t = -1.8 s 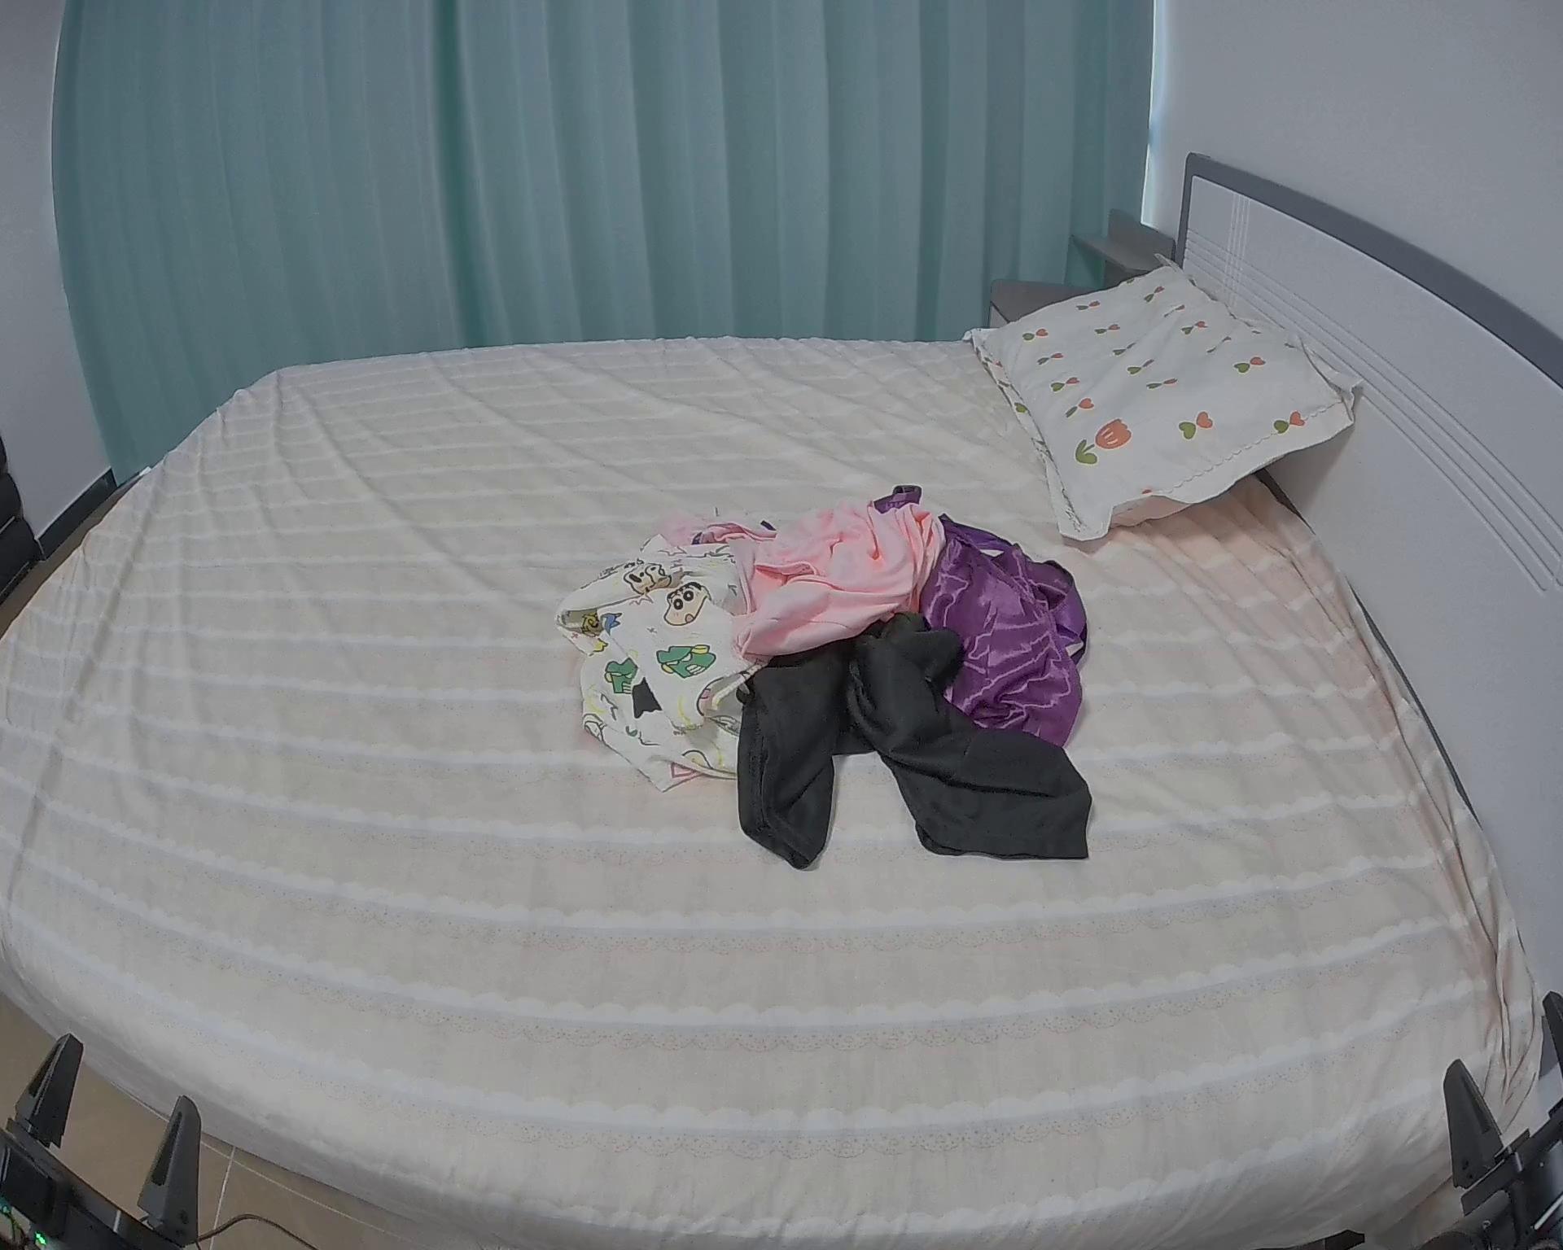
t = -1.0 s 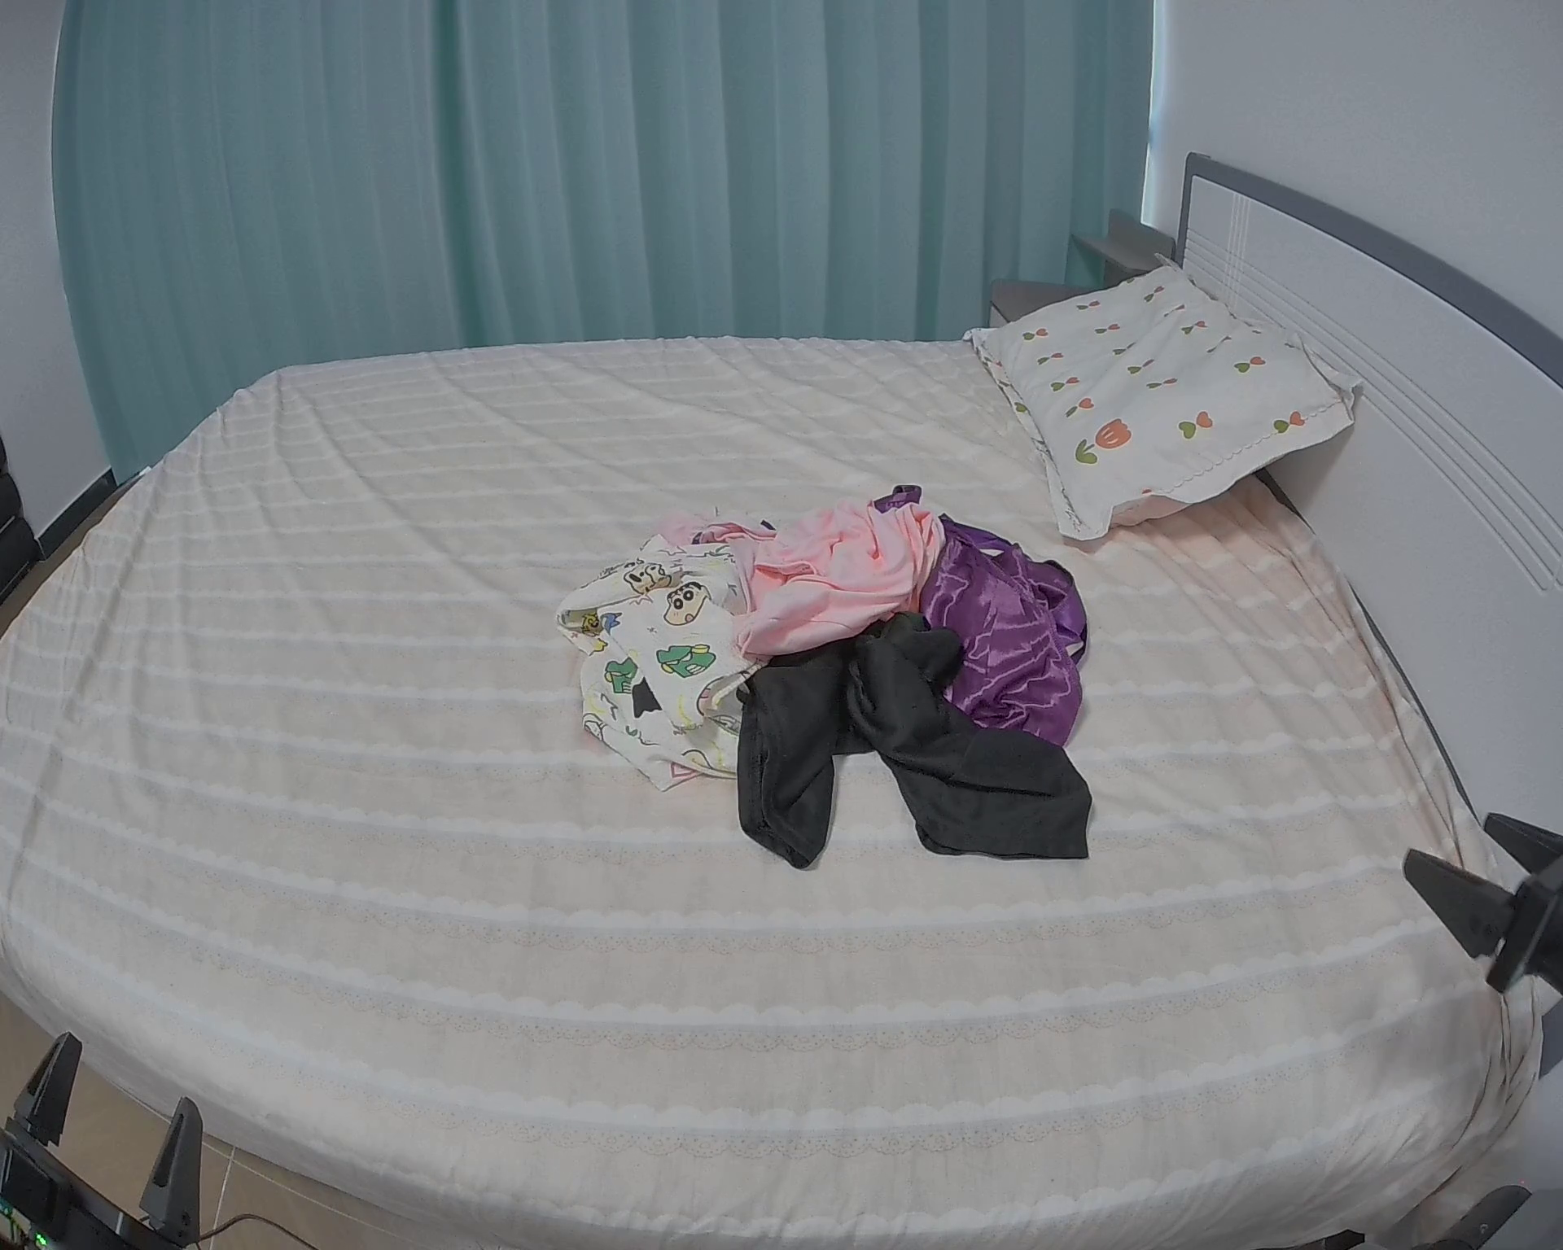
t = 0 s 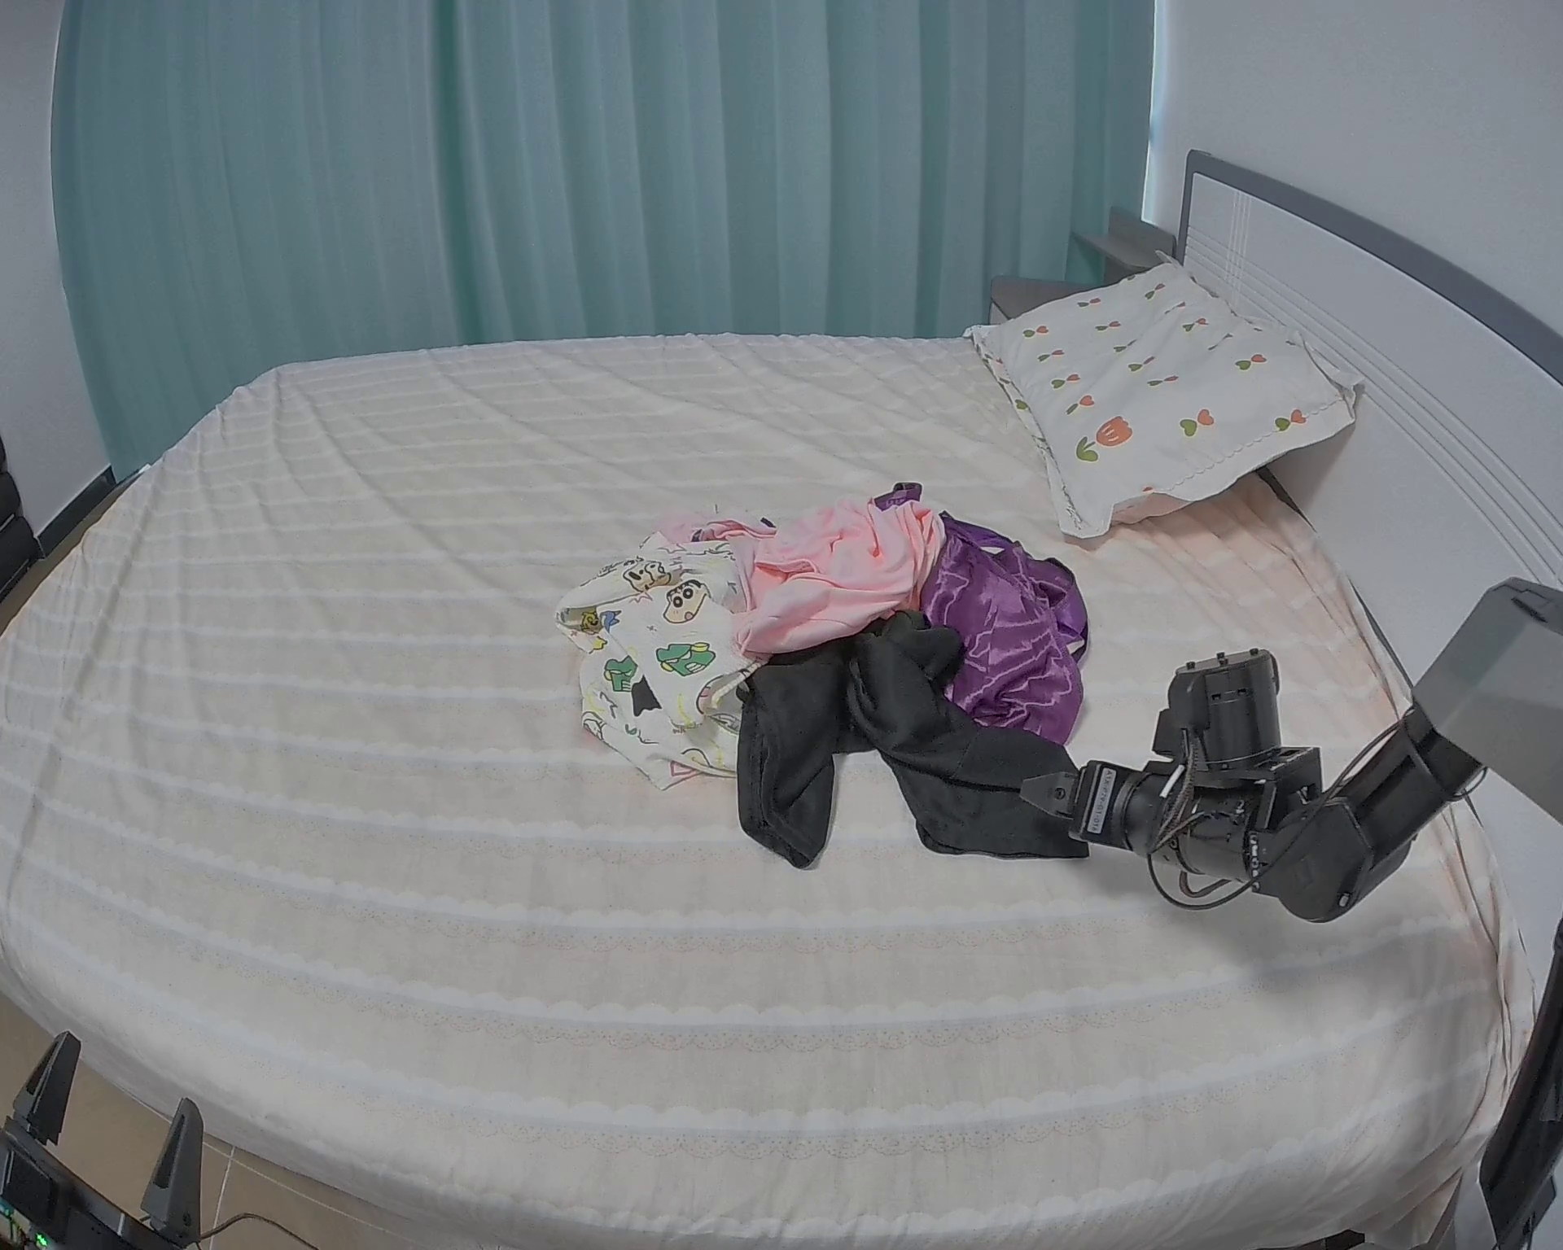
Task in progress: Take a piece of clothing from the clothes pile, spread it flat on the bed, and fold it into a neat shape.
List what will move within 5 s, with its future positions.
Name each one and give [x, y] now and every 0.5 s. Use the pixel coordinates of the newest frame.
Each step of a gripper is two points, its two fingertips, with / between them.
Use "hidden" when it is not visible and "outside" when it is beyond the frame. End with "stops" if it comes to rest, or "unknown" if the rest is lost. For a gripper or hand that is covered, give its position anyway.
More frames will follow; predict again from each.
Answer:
black T-shirt: [894, 732] [894, 732] [889, 735] [891, 740] [894, 741] [897, 743] [899, 745] [899, 746] [885, 740] [852, 721] [818, 703]
robot's left gripper: [74, 1038]/[189, 1103] [75, 1038]/[190, 1103] [75, 1039]/[189, 1103] [58, 1014]/[165, 1088] [101, 872]/[198, 928] [329, 783]/[451, 781] [616, 777]/[737, 755] [740, 796]/[846, 763] [795, 781]/[802, 778] [736, 680]/[745, 675] [587, 495]/[595, 487]
robot's right gripper: [1031, 779]/[1128, 805] [991, 777]/[1085, 801] [991, 811]/[998, 812] [1022, 827]/[1029, 830] [1038, 825]/[1044, 830] [1045, 831]/[1050, 836] [1048, 834]/[1052, 839] [1050, 839]/[1054, 844] [1049, 837]/[1053, 842] [1041, 750]/[1045, 754] [1097, 408]/[1101, 414]

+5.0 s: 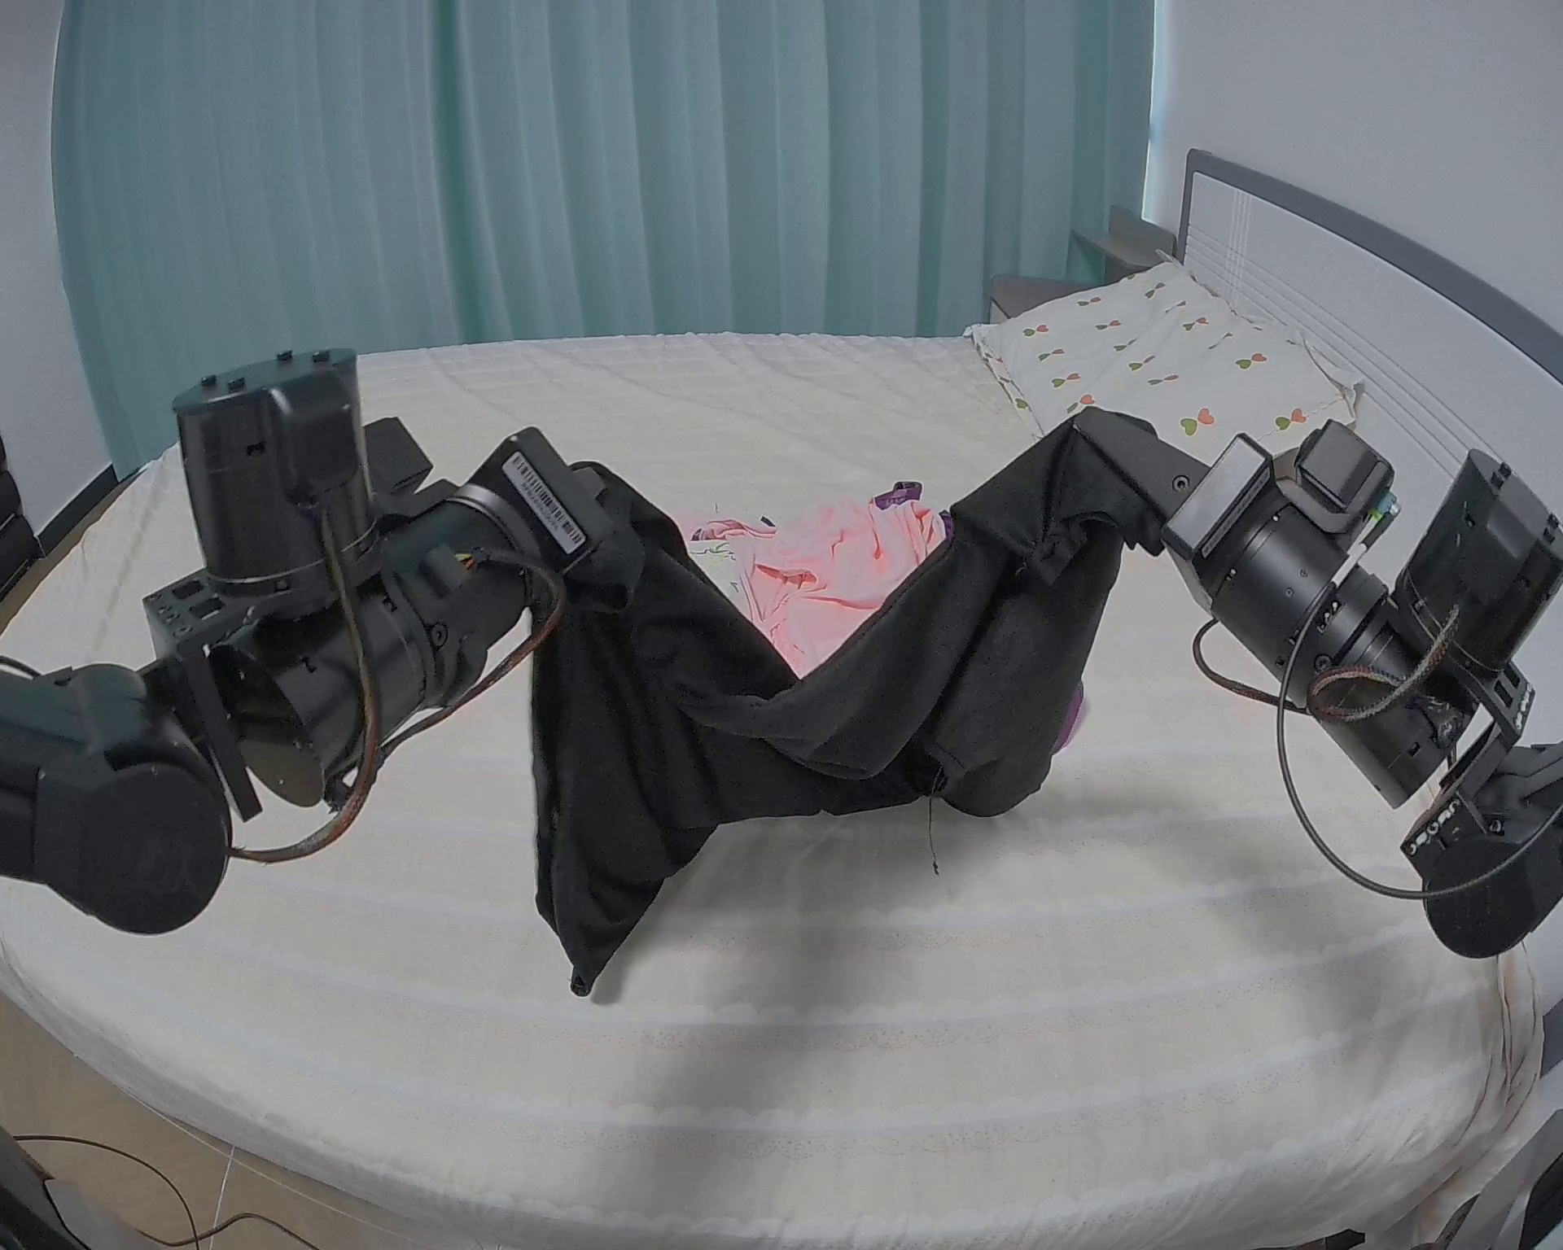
black T-shirt: [818, 703] [821, 780] [822, 777] [826, 781] [834, 781] [841, 780] [831, 789] [825, 806] [823, 823] [818, 840] [850, 872]
robot's left gripper: [587, 495]/[595, 487] [558, 692]/[567, 686] [560, 737]/[569, 730] [563, 738]/[571, 731] [542, 724]/[550, 716] [521, 702]/[529, 695] [509, 685]/[517, 677] [504, 681]/[511, 674] [501, 682]/[508, 674] [502, 686]/[509, 678] [539, 730]/[547, 723]
robot's right gripper: [1097, 408]/[1101, 414] [1063, 592]/[1067, 597] [1058, 665]/[1062, 671] [1059, 699]/[1064, 704] [1066, 694]/[1071, 700] [1077, 668]/[1081, 674] [1073, 677]/[1078, 683] [1070, 676]/[1074, 682] [1071, 674]/[1075, 680] [1072, 673]/[1077, 679] [1081, 688]/[1086, 693]

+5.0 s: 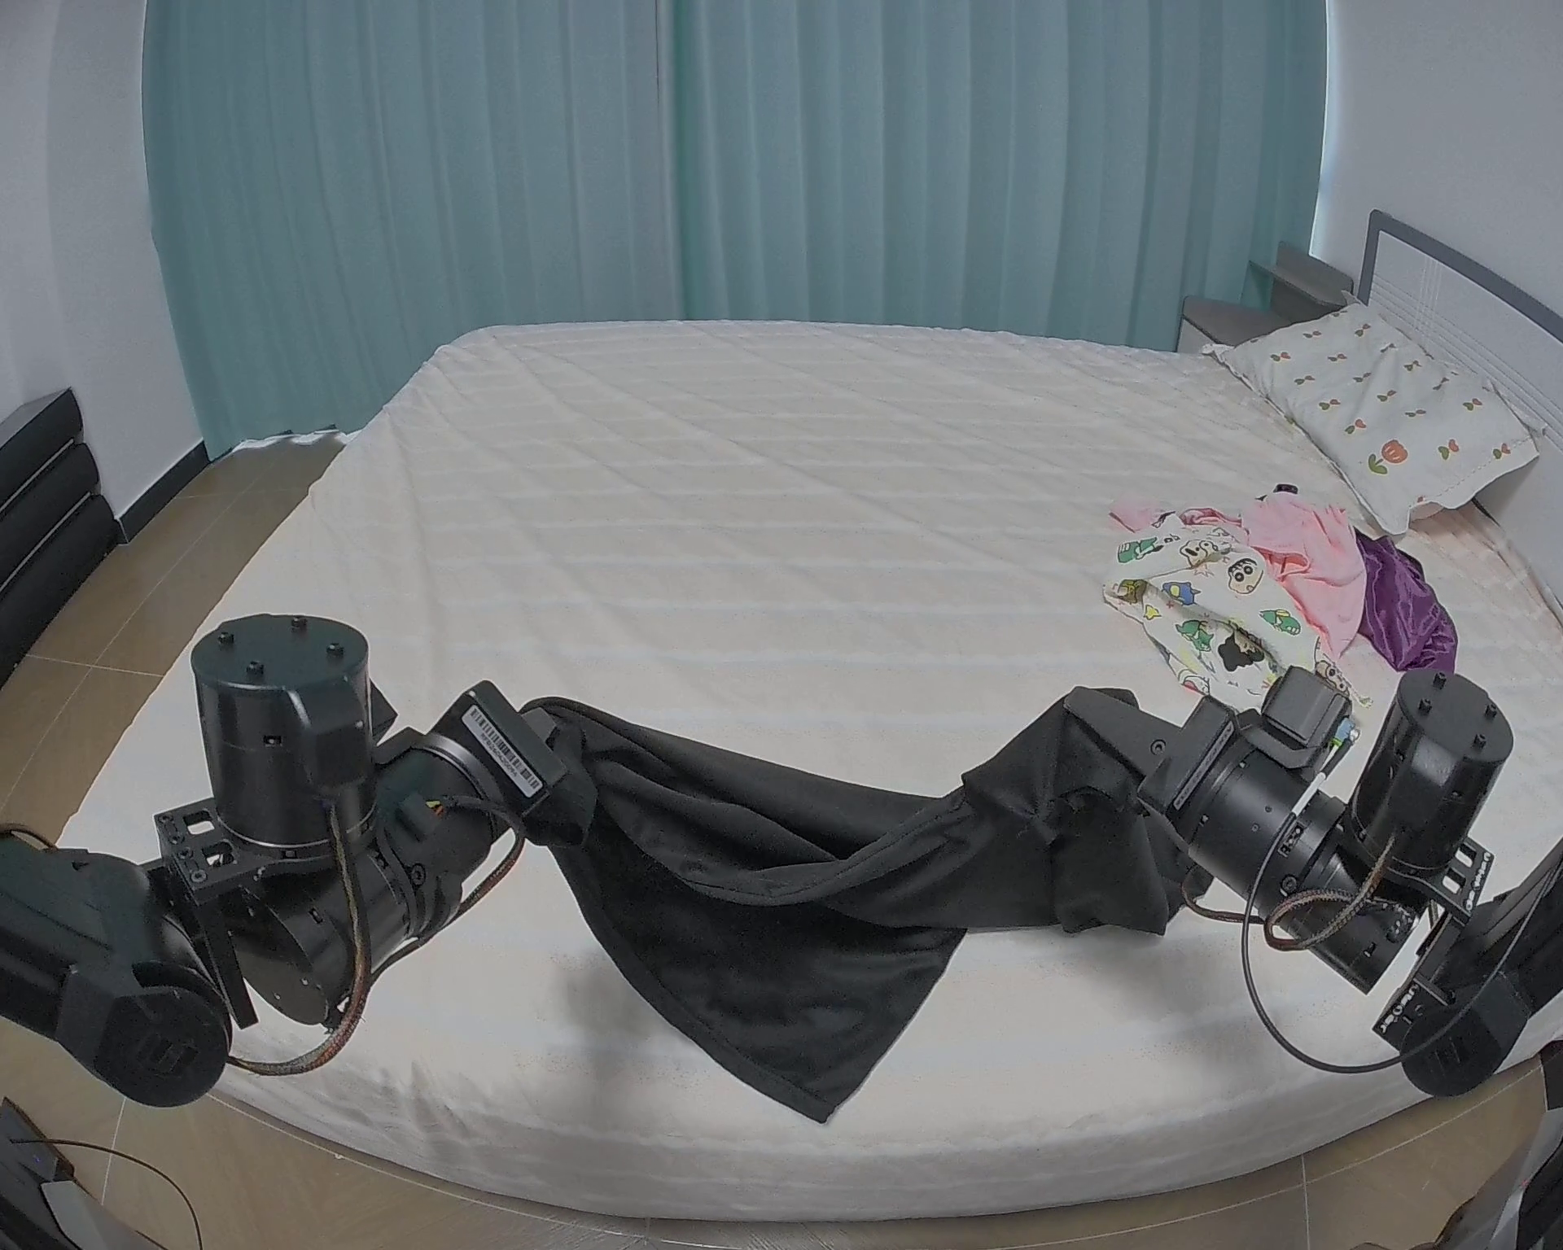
black T-shirt: [850, 872] [846, 857] [892, 825] [908, 818] [907, 816] [905, 814] [904, 801] [955, 763] [982, 724] [920, 704] [907, 784]
robot's left gripper: [539, 730]/[547, 723] [539, 740]/[547, 733] [518, 669]/[526, 660] [543, 668]/[550, 659] [548, 668]/[556, 659] [536, 670]/[544, 661] [521, 644]/[529, 634] [435, 439]/[442, 426] [482, 482]/[490, 470] [508, 524]/[515, 514] [526, 548]/[533, 539]
robot's right gripper: [1081, 688]/[1086, 693] [1149, 725]/[1151, 729] [1332, 557]/[1328, 566] [1367, 517]/[1362, 526] [1340, 529]/[1336, 538] [1325, 547]/[1321, 556] [1415, 553]/[1407, 561] outside [1344, 187]/[1341, 199] [1229, 183]/[1229, 193] [1153, 269]/[1154, 278]

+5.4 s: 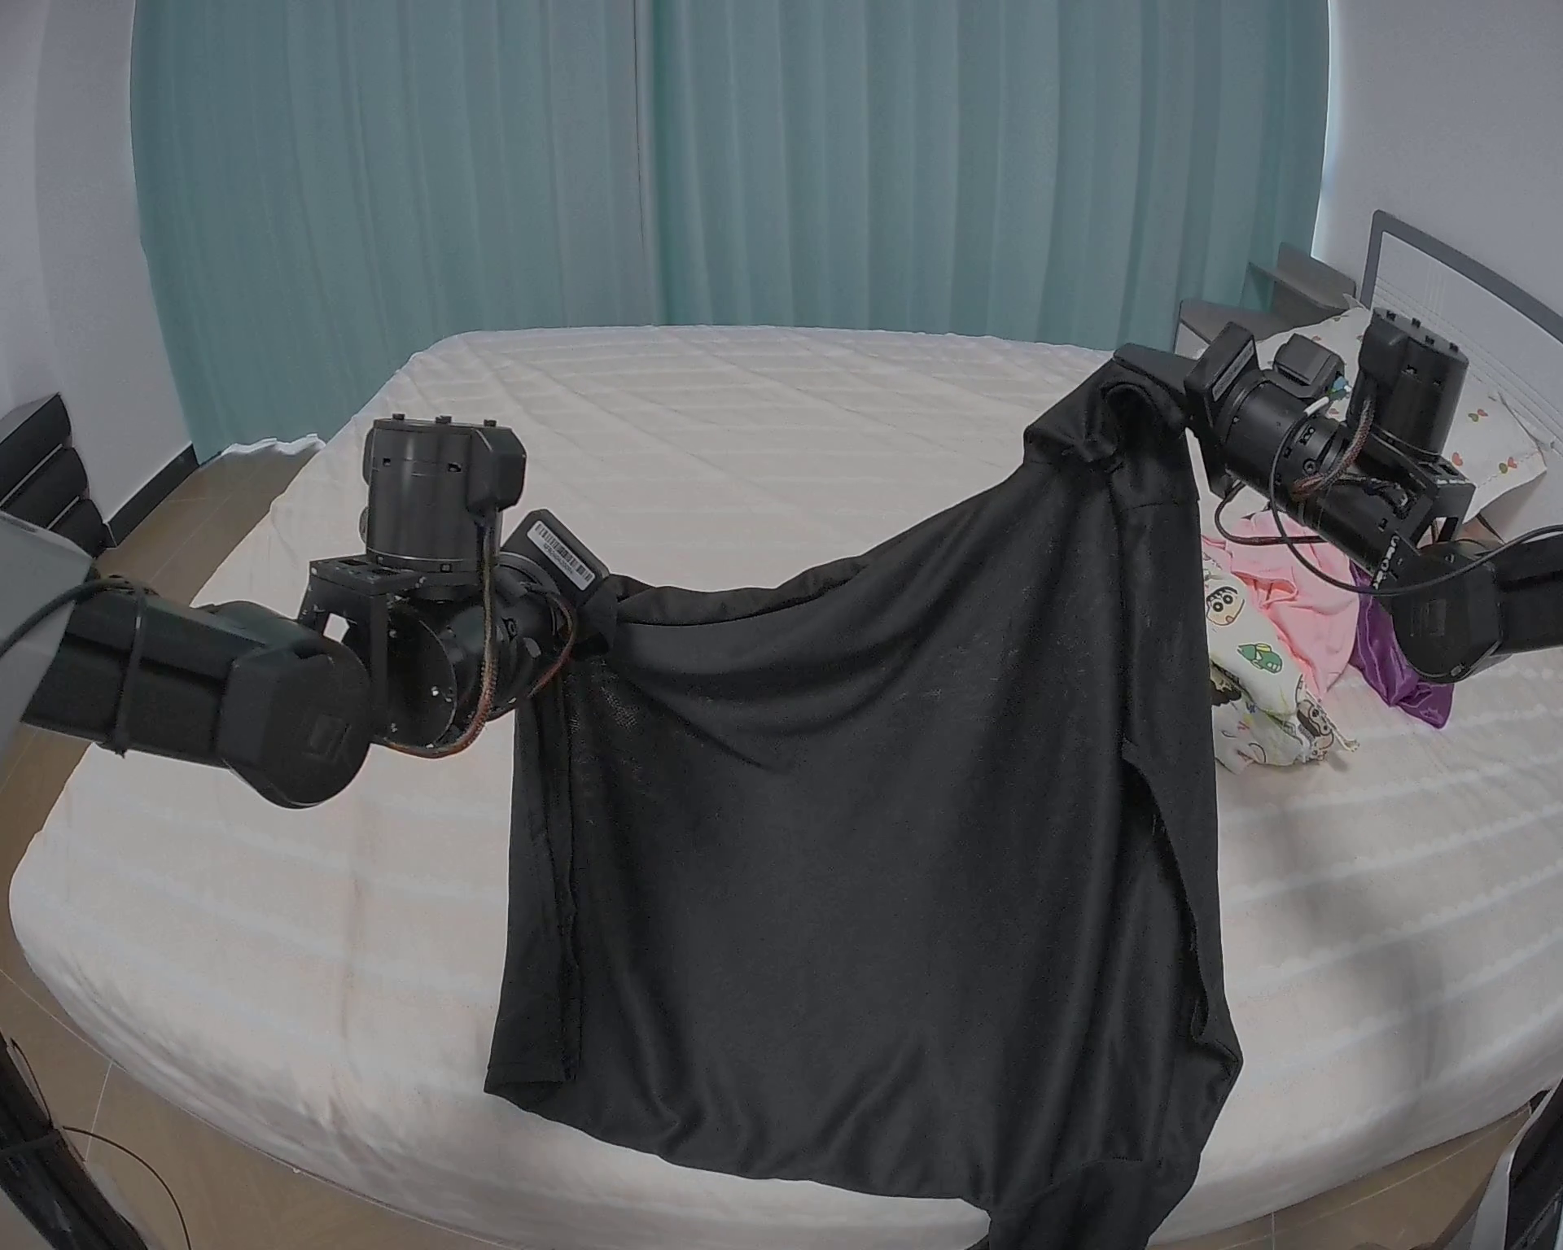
black T-shirt: [899, 854] [879, 905] [859, 948] [850, 951] [844, 944] [840, 940] [840, 941] [840, 942] [840, 942] [842, 941] [859, 937]
robot's left gripper: [559, 593]/[566, 585] [581, 669]/[587, 662] [517, 745]/[585, 652] [480, 728]/[541, 636] [474, 668]/[545, 580] [480, 699]/[555, 620] [445, 727]/[511, 641] [417, 782]/[481, 690] [480, 826]/[539, 717] [474, 838]/[536, 728] [470, 859]/[533, 750]
robot's right gripper: [1127, 346]/[1130, 354] [1086, 424]/[1089, 430] [1004, 491]/[1072, 557] [1034, 612]/[1108, 667] [1012, 645]/[1092, 695] [1003, 670]/[1087, 715] [975, 715]/[1064, 749] [992, 718]/[1084, 746] [987, 764]/[1081, 773] [1048, 758]/[1054, 758] [1155, 727]/[1160, 729]

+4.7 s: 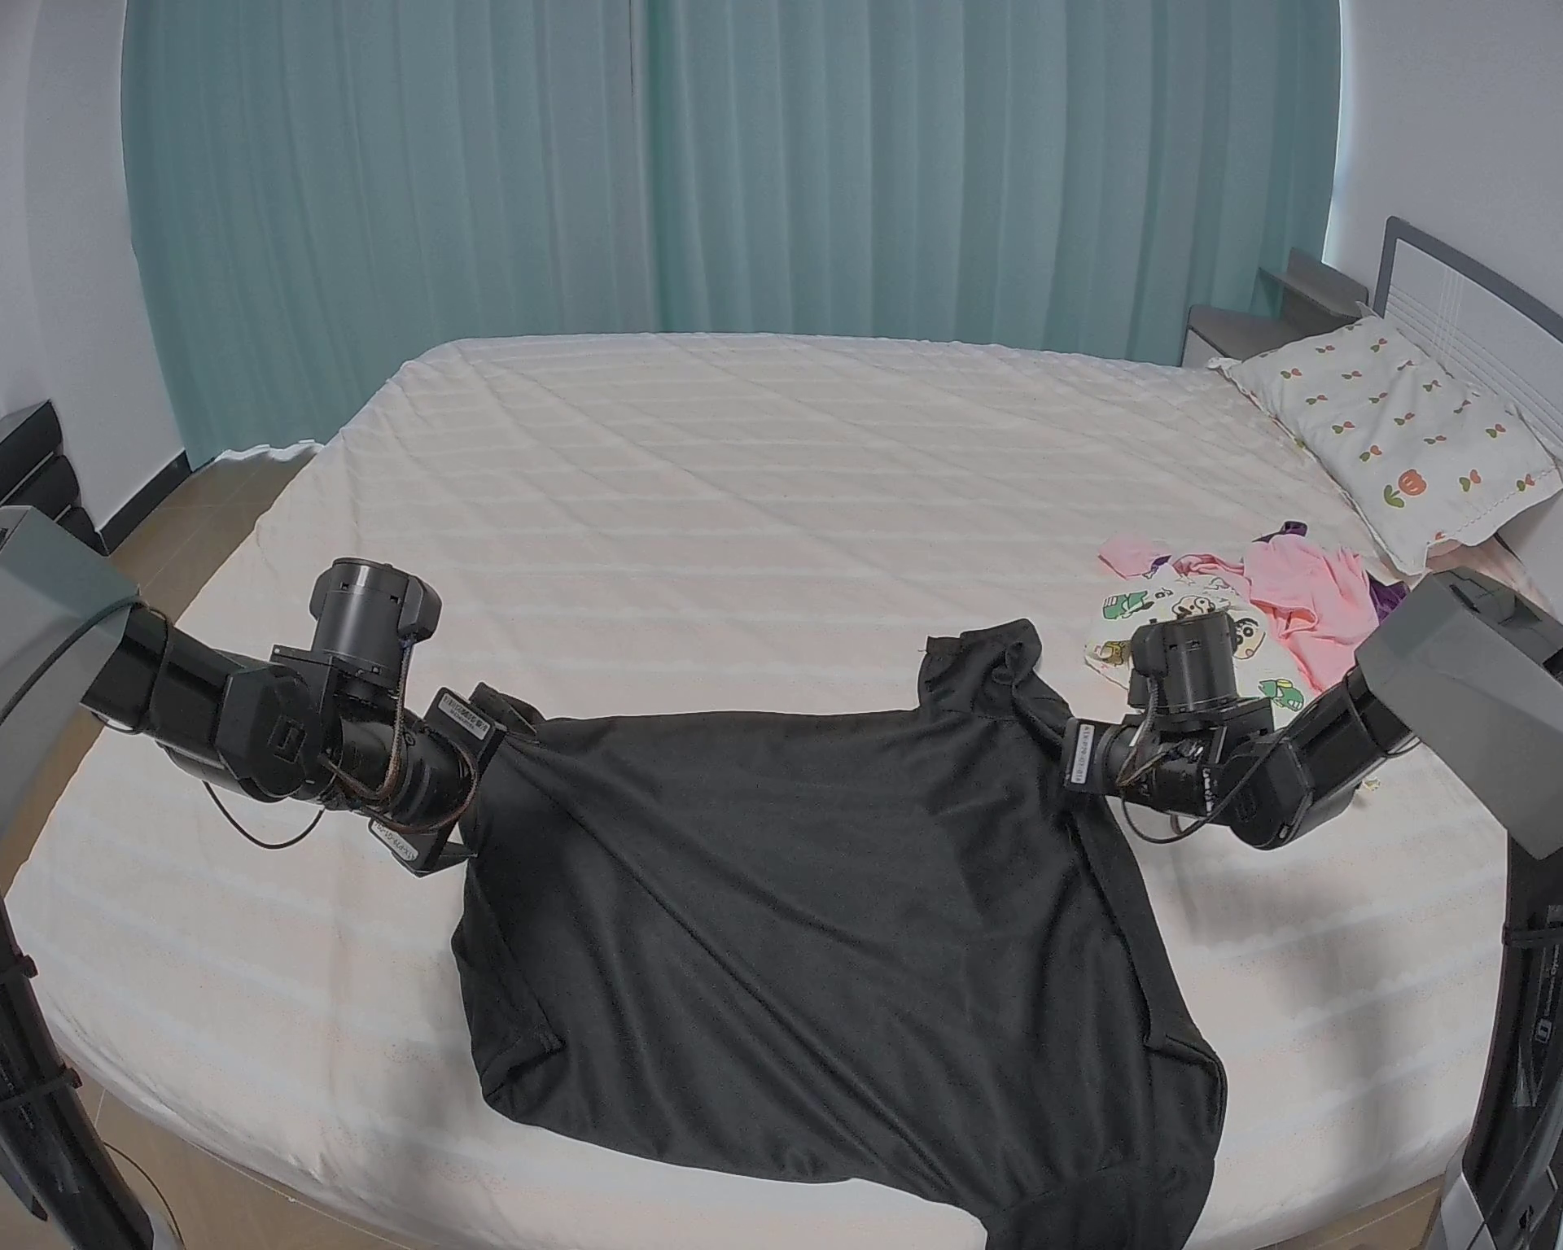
black T-shirt: [843, 940] [869, 935] [872, 935] [872, 935] [875, 905] [878, 874] [878, 865] [869, 867] stops
robot's left gripper: [472, 849]/[533, 740] [474, 858]/[538, 750] [479, 864]/[545, 755] [464, 901]/[533, 791] [482, 951]/[557, 846] [558, 920]/[638, 817] [543, 962]/[631, 872] [410, 968]/[492, 881] [390, 986]/[469, 898] [431, 961]/[436, 957] [411, 973]/[415, 968]
robot's right gripper: [1083, 744]/[1089, 745] [1187, 723]/[1191, 725] [1161, 701]/[1230, 746] [1188, 819]/[1258, 865] [1218, 896]/[1287, 942] [1217, 912]/[1287, 956] [1219, 908]/[1289, 952] [1219, 908]/[1288, 951] [1211, 919]/[1282, 960] [1183, 967]/[1258, 1001] [1168, 953]/[1217, 986]

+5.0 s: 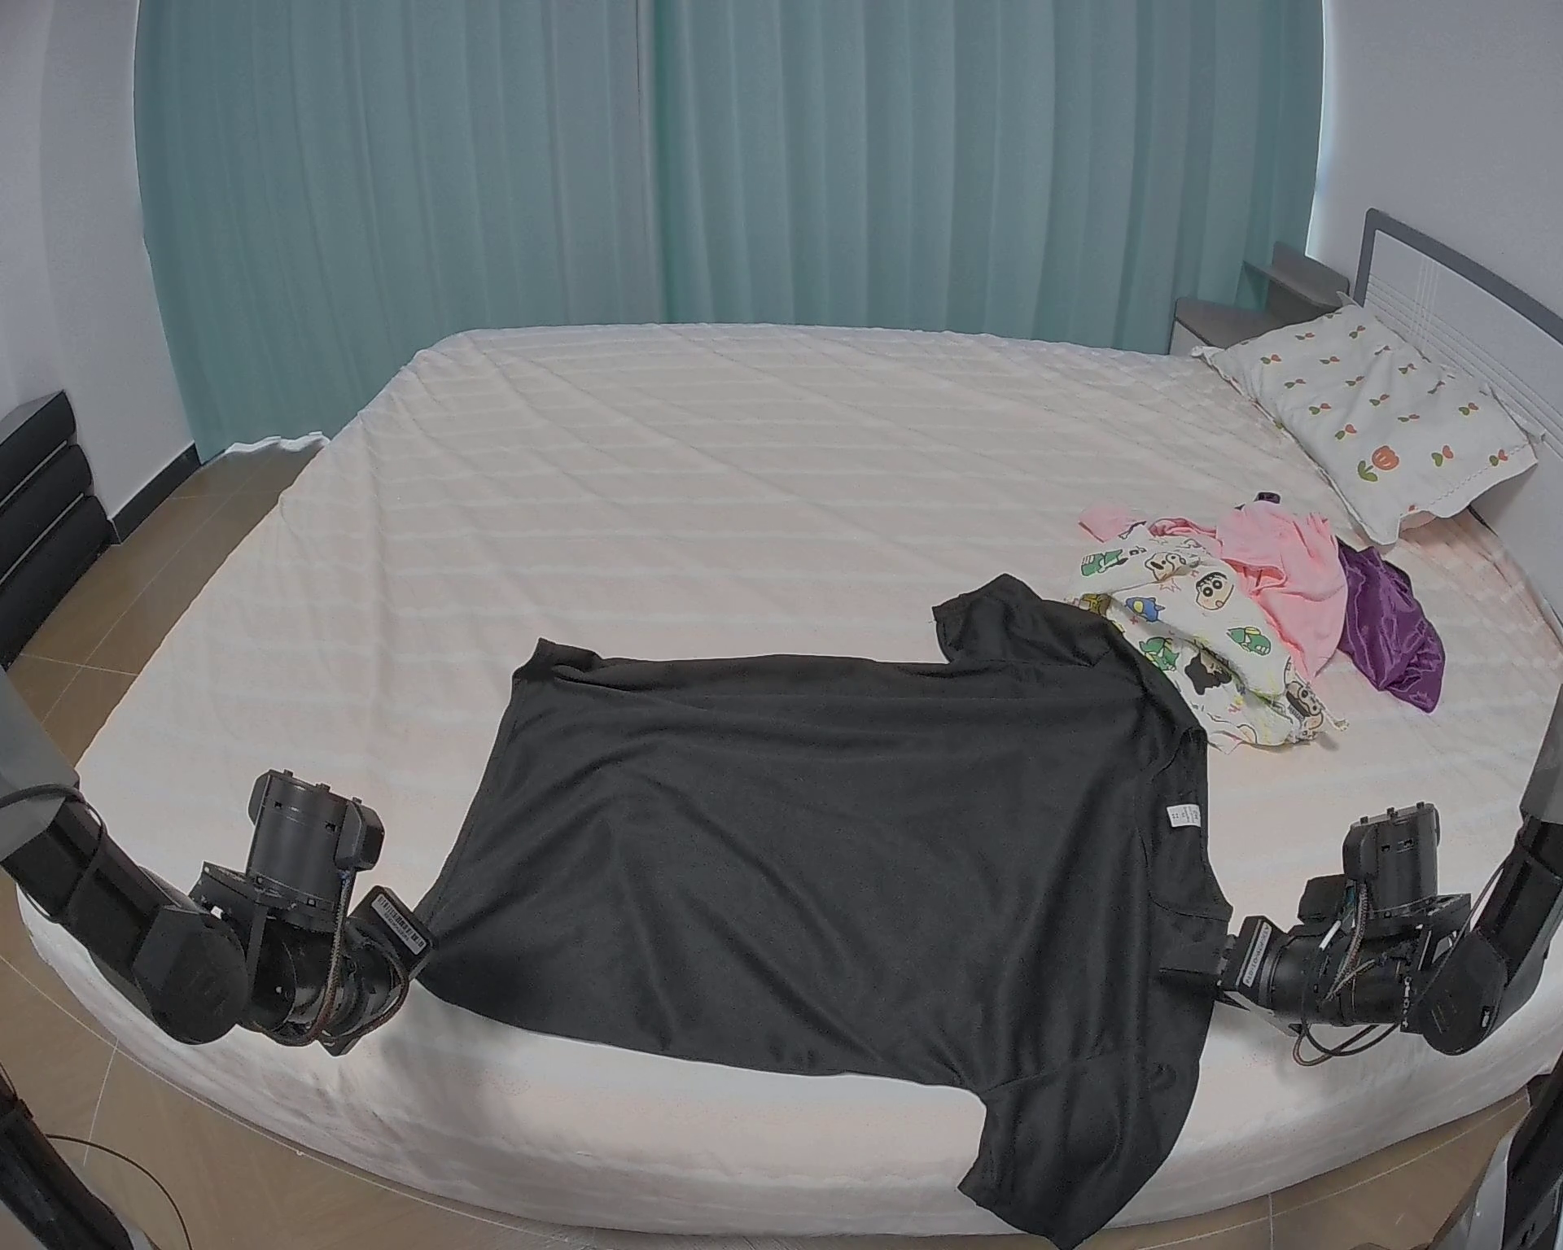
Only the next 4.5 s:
black T-shirt: [862, 869] [864, 872] [873, 881] [879, 889] [877, 889] [877, 896] [879, 928] [891, 954] [902, 980] [913, 1006]
robot's left gripper: [411, 973]/[415, 968] [404, 982]/[409, 977] [377, 1050]/[382, 1047] [382, 1066]/[387, 1062] [353, 1042]/[443, 964] [407, 925]/[484, 822] [424, 921]/[501, 819] [432, 925]/[507, 822] [444, 929]/[517, 822] [457, 878]/[525, 768]
robot's right gripper: [1168, 953]/[1217, 986] [1209, 991]/[1213, 993] [1281, 990]/[1285, 991] [1289, 995]/[1293, 996] [1262, 928]/[1327, 969] [1261, 895]/[1325, 940] [1256, 899]/[1320, 943] [1252, 903]/[1317, 946] stops

